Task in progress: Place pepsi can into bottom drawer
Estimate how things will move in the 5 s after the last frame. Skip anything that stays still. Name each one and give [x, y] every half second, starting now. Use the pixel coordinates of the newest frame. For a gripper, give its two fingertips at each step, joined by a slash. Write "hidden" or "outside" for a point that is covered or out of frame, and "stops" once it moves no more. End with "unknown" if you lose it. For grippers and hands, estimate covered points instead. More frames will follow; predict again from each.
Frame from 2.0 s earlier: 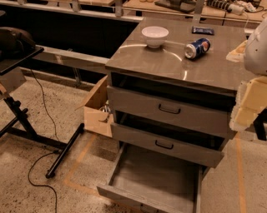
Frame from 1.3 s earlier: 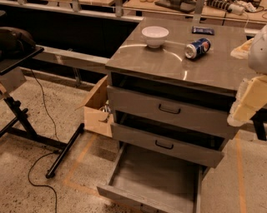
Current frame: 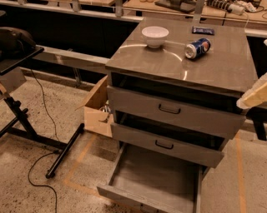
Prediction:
robot gripper with yellow fingers: [238, 104]/[265, 42] [227, 95]/[262, 44] [215, 85]/[258, 46] [206, 77]/[255, 48] [202, 72]/[252, 48] [198, 68]/[249, 49] [188, 60]/[239, 48] [187, 58]/[237, 47] [183, 55]/[232, 47] [177, 52]/[226, 47] [172, 50]/[219, 46]

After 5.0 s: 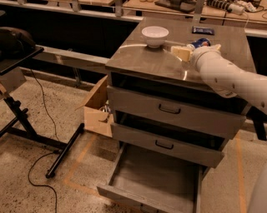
blue pepsi can: [197, 49] [197, 49] [197, 49] [197, 49] [197, 49] [195, 46] [191, 45] [199, 42] [211, 43] [213, 47] [213, 52]
robot gripper with yellow fingers: [172, 50]/[219, 46] [169, 47]/[215, 47] [169, 46]/[213, 47] [170, 46]/[212, 46] [171, 45]/[210, 46] [177, 44]/[203, 45] [178, 43]/[199, 44] [186, 40]/[207, 40] [199, 40]/[220, 40] [202, 46]/[223, 44] [202, 51]/[223, 47]

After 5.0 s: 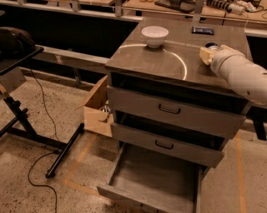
blue pepsi can: [213, 52] [223, 58] [232, 63] [236, 67] [234, 65] [240, 69] [238, 78] [229, 90] [219, 108] [208, 127] [190, 147]
robot gripper with yellow fingers: [202, 51]/[223, 47] [213, 59]/[233, 54] [224, 68]/[243, 60] [228, 72]/[247, 63] [227, 70]/[245, 61] [237, 73]/[253, 63] [239, 84]/[252, 72] [232, 96]/[242, 82] [223, 115]/[231, 99] [213, 134]/[220, 117] [193, 155]/[200, 138]

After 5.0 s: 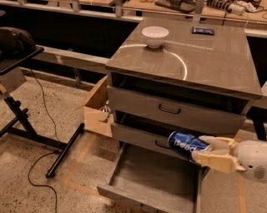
blue pepsi can: [190, 147] [168, 159] [162, 160] [162, 162] [164, 168] [159, 172] [154, 175] [156, 176] [156, 176] [151, 174] [148, 173]
robot gripper with yellow fingers: [193, 155]/[200, 138] [168, 168]/[177, 151] [161, 169]/[170, 153] [160, 171]/[170, 155] [161, 176]/[170, 161] [156, 180]/[165, 166] [152, 183]/[160, 170] [153, 183]/[162, 171] [153, 182]/[161, 171] [148, 180]/[155, 170] [144, 178]/[151, 168]

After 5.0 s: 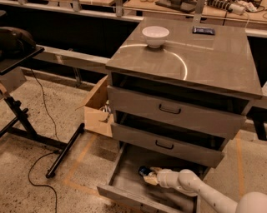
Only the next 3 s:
blue pepsi can: [148, 173] [148, 174] [148, 175] [149, 179] [153, 188] [155, 190] [155, 190]
robot gripper with yellow fingers: [144, 178]/[151, 168] [144, 179]/[151, 169] [144, 179]/[151, 170] [144, 182]/[154, 171] [144, 186]/[162, 168] [153, 181]/[169, 167] [159, 176]/[169, 168]

